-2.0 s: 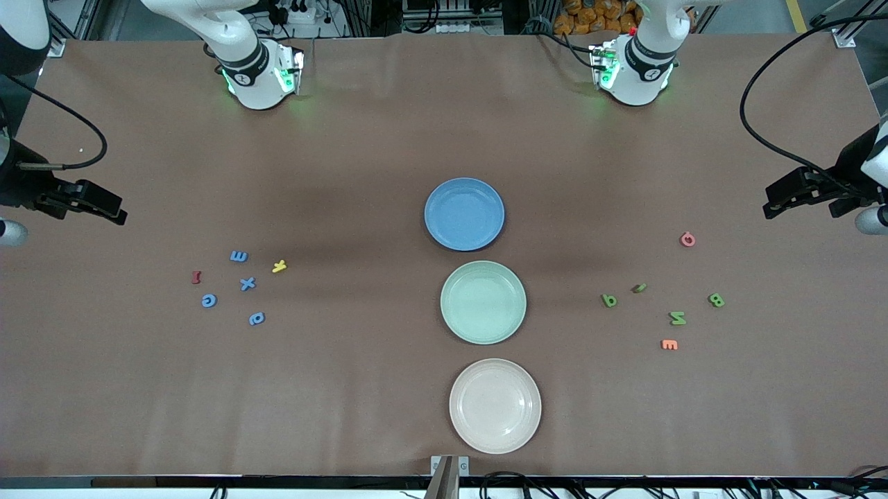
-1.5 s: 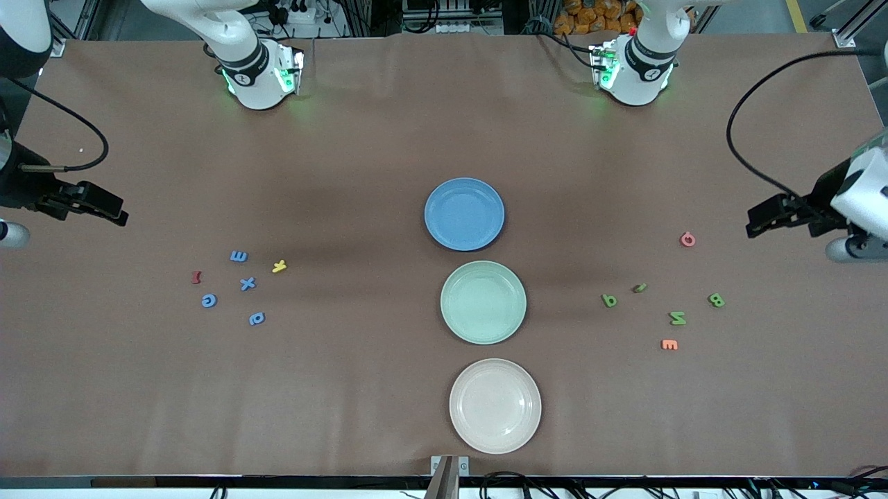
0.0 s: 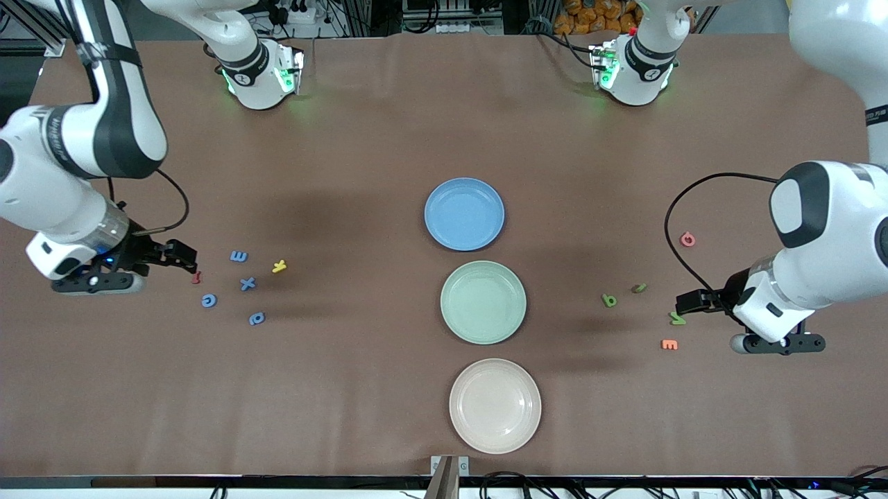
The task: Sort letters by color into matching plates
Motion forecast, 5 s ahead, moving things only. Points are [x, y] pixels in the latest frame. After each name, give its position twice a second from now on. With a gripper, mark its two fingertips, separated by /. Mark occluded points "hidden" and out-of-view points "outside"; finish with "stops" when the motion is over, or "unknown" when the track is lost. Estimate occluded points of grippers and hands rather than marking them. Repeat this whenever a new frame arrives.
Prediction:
robot's left gripper: [679, 310]/[723, 309] [660, 319]/[702, 319] [641, 318]/[682, 318] [620, 317]/[658, 315] [606, 314]/[641, 310] [597, 310]/[627, 303] [596, 301]/[622, 295] [597, 299]/[620, 293] [597, 298]/[619, 293] [601, 299]/[617, 295] [597, 299]/[607, 296]
robot's right gripper: [148, 272]/[193, 270] [182, 277]/[222, 264] [209, 284]/[246, 269] [212, 288]/[248, 274] [216, 290]/[251, 277] [223, 291]/[257, 278] [227, 292]/[259, 280] [233, 290]/[260, 279] [240, 289]/[256, 282] [242, 288]/[255, 283] [233, 288]/[246, 282]

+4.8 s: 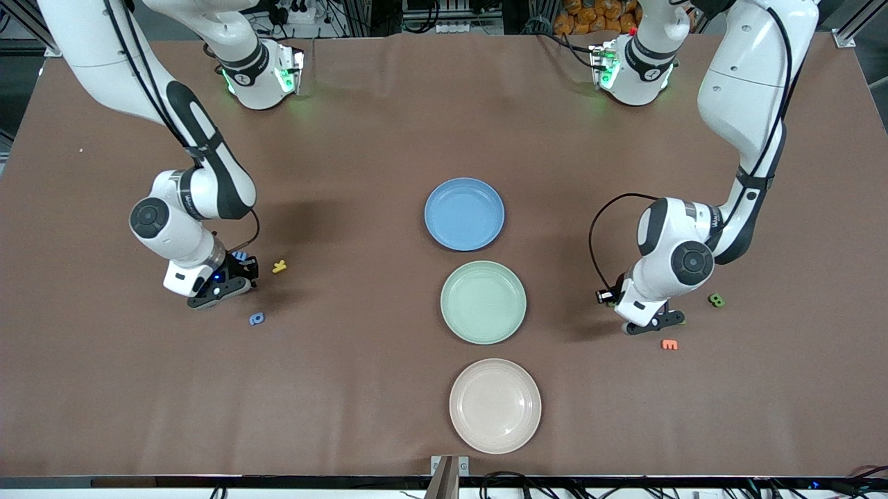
green lowercase letter b: [609, 299] [589, 304] [545, 306] [527, 310] [510, 314] [502, 316] stops
robot's left gripper: [604, 299]/[613, 296] [588, 304]/[598, 302] [543, 306]/[554, 306] [498, 299]/[510, 298] [496, 304]/[532, 298] [600, 309]/[643, 312] [612, 295]/[649, 307] [620, 280]/[654, 293] [620, 279]/[647, 289] [635, 282]/[659, 292] [635, 282]/[654, 291]
robot's right gripper: [240, 290]/[253, 284] [232, 286]/[246, 281] [292, 276]/[306, 273] [358, 248]/[372, 246] [430, 213]/[443, 209] [447, 205]/[463, 201] [430, 222]/[466, 214] [353, 278]/[392, 272] [267, 312]/[307, 307] [234, 311]/[271, 316] [231, 306]/[256, 330]

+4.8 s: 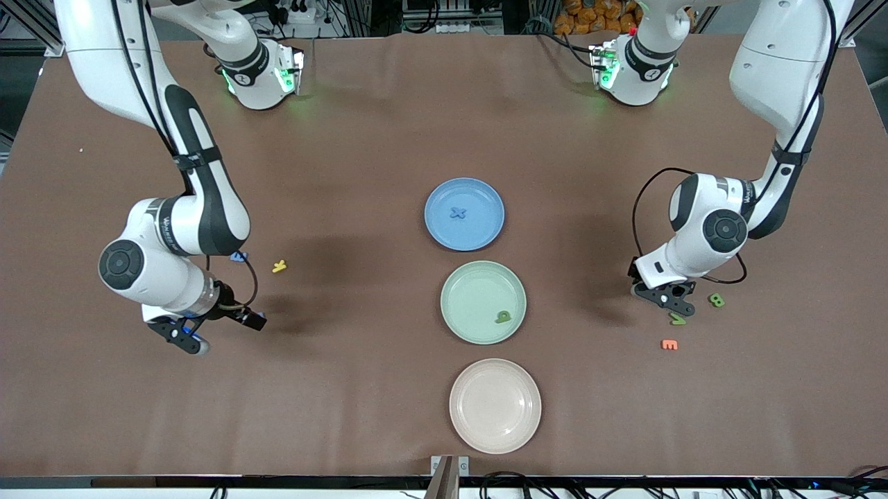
robot's left gripper: [634, 282]/[657, 291] [635, 283]/[652, 290] [639, 286]/[647, 290] [641, 290]/[645, 291] [621, 309]/[625, 311] [537, 298]/[541, 299] [478, 283]/[482, 284] [481, 287]/[501, 290] [537, 293]/[579, 298] [664, 310]/[708, 320] [660, 310]/[699, 321]
robot's right gripper: [232, 305]/[262, 323] [237, 309]/[251, 341] [243, 305]/[254, 338] [245, 306]/[255, 339] [252, 309]/[260, 333] [256, 317]/[259, 327] [258, 317]/[265, 323] [263, 314]/[274, 314] [318, 304]/[329, 302] [397, 267]/[406, 262] [442, 226]/[449, 220]

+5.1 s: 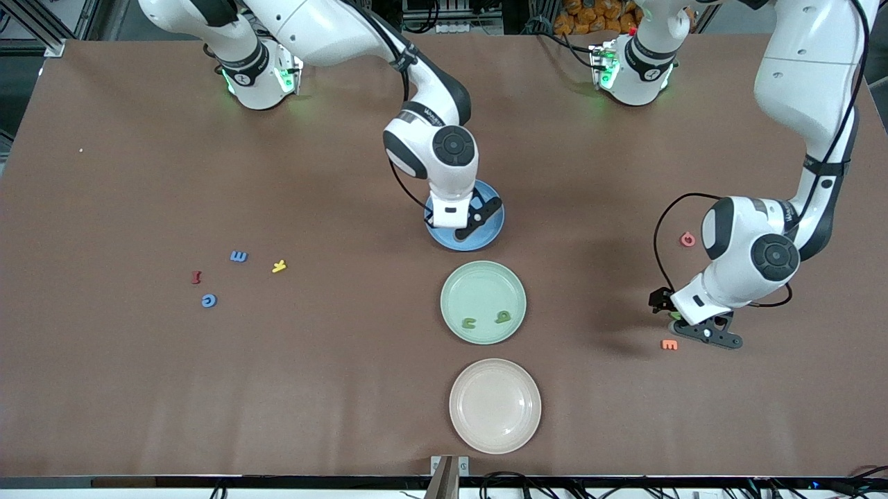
robot's left gripper: [655, 311]/[694, 321] [652, 321]/[690, 322] [656, 322]/[693, 320] [661, 320]/[696, 318] [661, 321]/[693, 318] [662, 321]/[687, 320] [666, 323]/[680, 323] [660, 324]/[673, 324] [605, 318]/[619, 320] [524, 290]/[538, 291] [483, 282]/[499, 283]
robot's right gripper: [447, 220]/[454, 214] [438, 228]/[460, 209] [371, 266]/[403, 244] [265, 307]/[300, 282] [183, 319]/[223, 298] [165, 319]/[202, 298] [171, 309]/[206, 290] [178, 309]/[212, 291] [186, 312]/[219, 294] [199, 311]/[217, 300] [200, 311]/[212, 303]

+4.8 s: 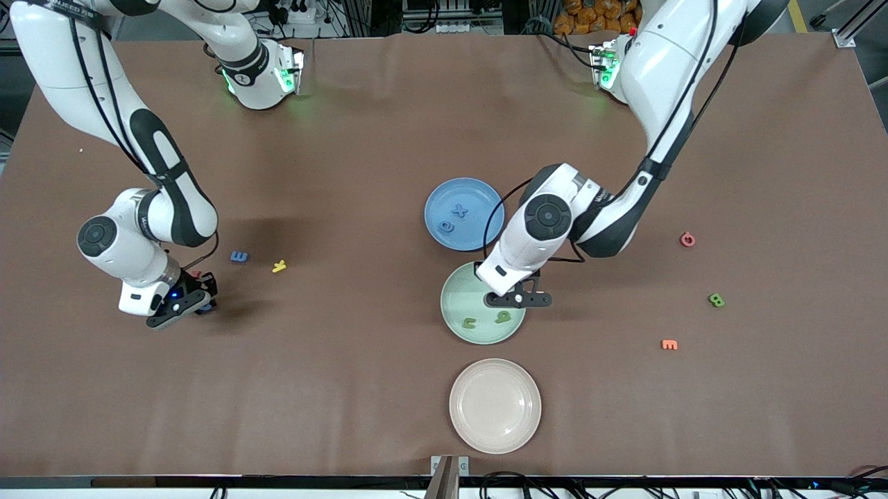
round blue letter G: [207, 304] [207, 305] hidden hidden hidden hidden hidden hidden [470, 207] stops
robot's left gripper: [489, 281]/[503, 281] [482, 293]/[516, 293] [581, 308]/[621, 302] [672, 295]/[713, 298] [693, 283]/[731, 298] [703, 284]/[737, 304] [696, 287]/[728, 309] [703, 286]/[733, 309] [712, 295]/[729, 308] [715, 299]/[727, 308] [689, 315]/[702, 324]
robot's right gripper: [200, 311]/[213, 303] [199, 313]/[212, 305] [230, 305]/[244, 300] [305, 287]/[318, 283] [381, 251]/[395, 247] [432, 211]/[445, 207] [453, 209]/[474, 200] [417, 233]/[450, 218] [336, 288]/[371, 270] [253, 315]/[285, 287] [197, 320]/[229, 290]

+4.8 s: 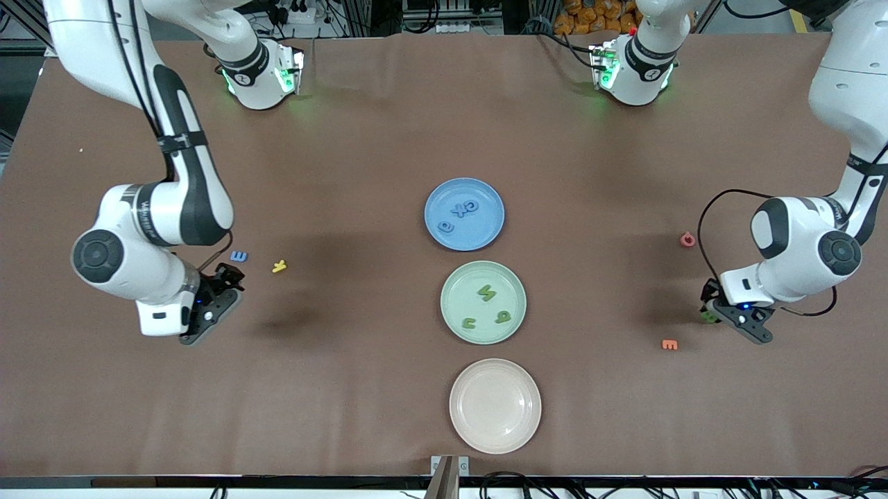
green capital letter B: [710, 315] hidden hidden hidden hidden hidden hidden [501, 287] stops
robot's left gripper: [703, 310]/[716, 319] [643, 318]/[658, 325] [540, 291]/[555, 295] [489, 275]/[504, 276] [482, 285]/[518, 287] [533, 300]/[578, 300] [614, 277]/[667, 279] [691, 253]/[750, 254] [727, 231]/[787, 229] [741, 217]/[802, 214] [735, 205]/[792, 202]
robot's right gripper: [209, 319]/[240, 289] [173, 318]/[209, 294] [168, 305]/[208, 305] [167, 300]/[190, 328] [180, 299]/[187, 336] [202, 296]/[201, 332] [227, 281]/[225, 316] [238, 266]/[238, 299] [240, 256]/[240, 290] [239, 248]/[240, 281] [237, 243]/[240, 274]

